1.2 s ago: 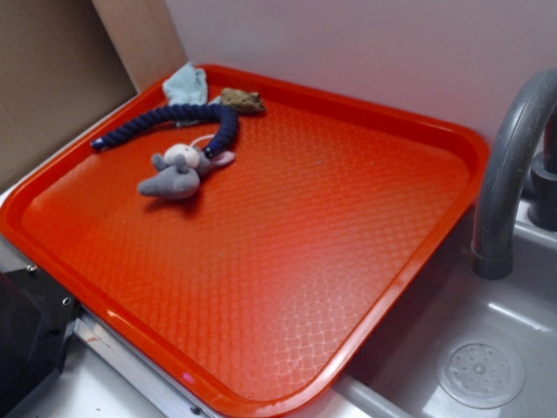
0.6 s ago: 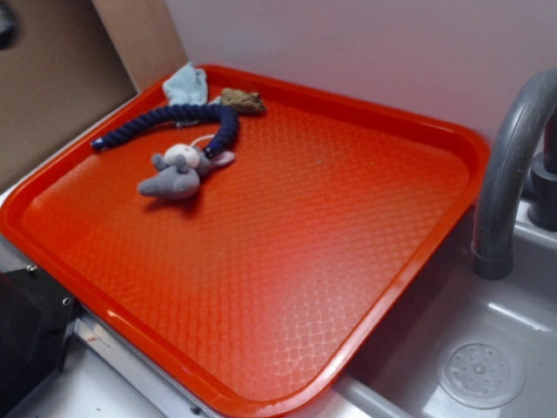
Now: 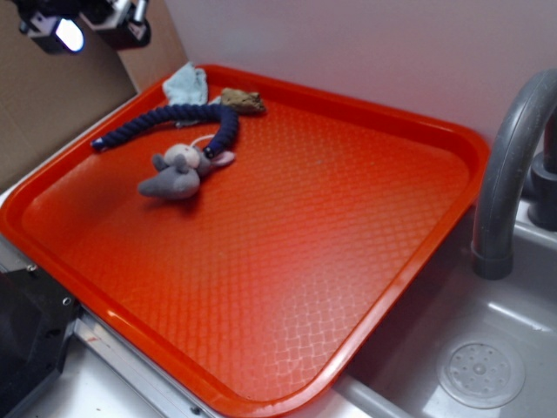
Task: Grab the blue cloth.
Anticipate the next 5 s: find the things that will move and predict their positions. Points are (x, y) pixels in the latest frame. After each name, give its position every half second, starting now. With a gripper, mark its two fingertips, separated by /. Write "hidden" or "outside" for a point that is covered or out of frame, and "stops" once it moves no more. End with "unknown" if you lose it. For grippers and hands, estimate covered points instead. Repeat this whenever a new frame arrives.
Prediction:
light blue cloth: (188, 91) (188, 91) (188, 91) (188, 92) (188, 92) (188, 93) (192, 95) (196, 96) (174, 92) (148, 87) (131, 84)
dark blue rope: (172, 123) (172, 123) (172, 123) (172, 123) (172, 123) (172, 123) (172, 125) (171, 127) (167, 137) (162, 149) (159, 157)
brown wood piece: (242, 101) (242, 101) (242, 101) (242, 101) (244, 100) (246, 99) (248, 109) (245, 114) stops
robot's right gripper: (79, 44)/(131, 40) (81, 54)/(133, 49) (97, 65)/(148, 61) (150, 93)/(198, 89) (158, 85)/(205, 83) (165, 89)/(213, 88) (179, 95)/(220, 96) (190, 98)/(215, 100) (193, 100)/(208, 101) (165, 116)/(179, 118) (105, 46)/(118, 45)

